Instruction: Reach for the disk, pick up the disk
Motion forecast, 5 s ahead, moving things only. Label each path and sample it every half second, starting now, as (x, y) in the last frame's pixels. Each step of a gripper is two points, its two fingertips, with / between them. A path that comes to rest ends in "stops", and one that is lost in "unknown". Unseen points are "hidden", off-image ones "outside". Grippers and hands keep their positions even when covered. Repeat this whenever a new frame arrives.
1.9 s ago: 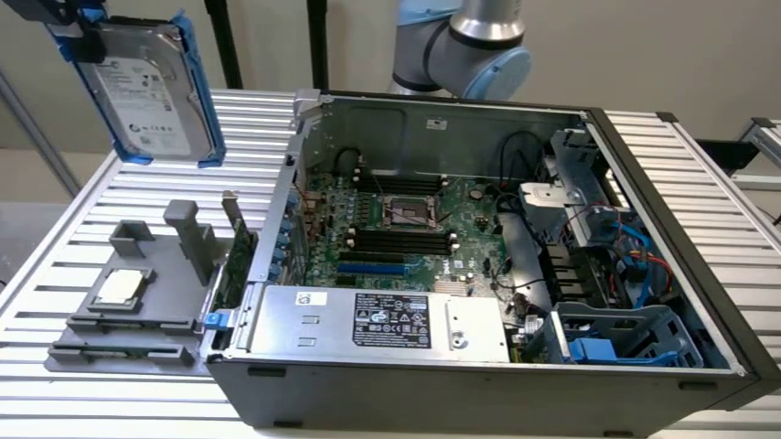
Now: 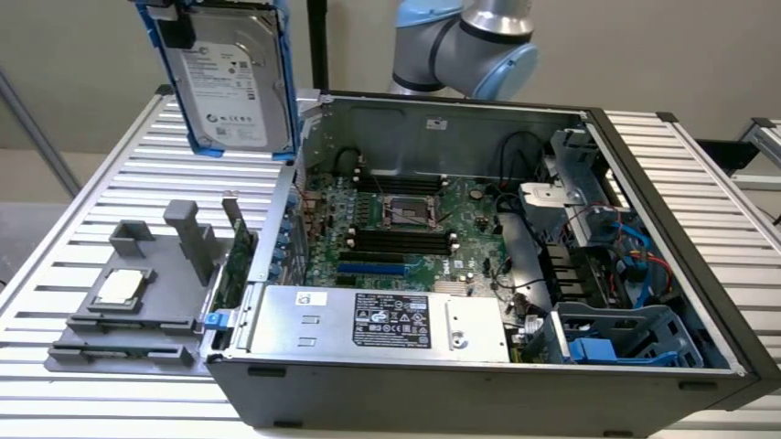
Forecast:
hard disk in blue caddy: (225, 82) (249, 86) (274, 89) (300, 91) (325, 93) (351, 96) (379, 100) (402, 104) (427, 110) (454, 116) (482, 122)
black robot gripper: (179, 48)/(184, 43) (207, 50)/(211, 45) (234, 53)/(237, 48) (260, 56)/(263, 51) (287, 59)/(290, 54) (313, 63)/(316, 57) (342, 67)/(343, 61) (365, 71)/(366, 65) (392, 77)/(391, 71) (420, 83)/(419, 77) (452, 90)/(450, 84)

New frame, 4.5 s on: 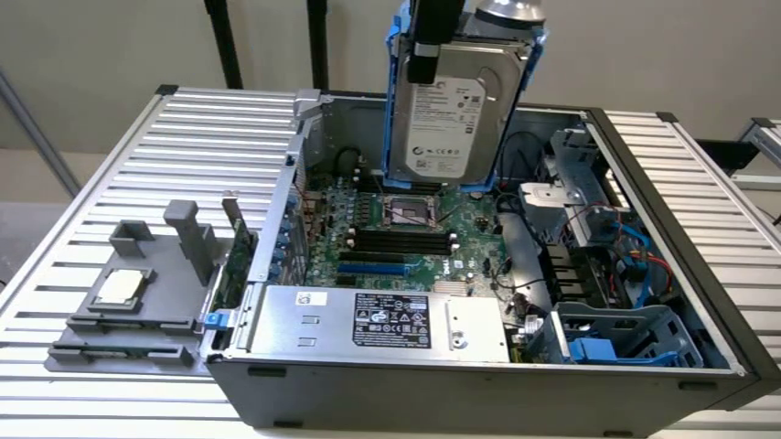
hard disk in blue caddy: (454, 116) (482, 122) (511, 128) (539, 135) (566, 144) (592, 153) (615, 163) (638, 171) (659, 180) (671, 195) (683, 211)
black robot gripper: (420, 83)/(419, 77) (452, 90)/(450, 84) (484, 98)/(480, 90) (514, 105)/(509, 97) (541, 114)/(536, 106) (566, 124)/(560, 115) (590, 136)/(582, 126) (616, 141)/(608, 131) (642, 147)/(632, 137) (658, 164)/(647, 154) (675, 182)/(663, 171)

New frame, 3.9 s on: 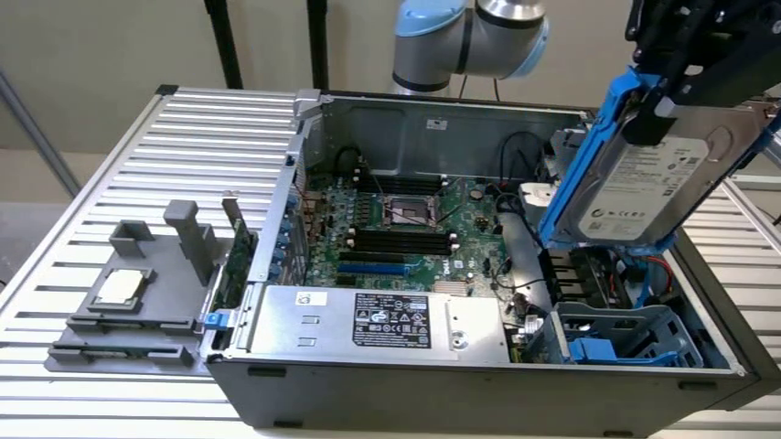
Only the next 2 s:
hard disk in blue caddy: (657, 177) (669, 192) (681, 208) (693, 223) (705, 238)
black robot gripper: (638, 144)/(628, 134) (655, 161)/(644, 151) (671, 178)/(660, 167) (688, 195)/(676, 184) (704, 212)/(691, 200)

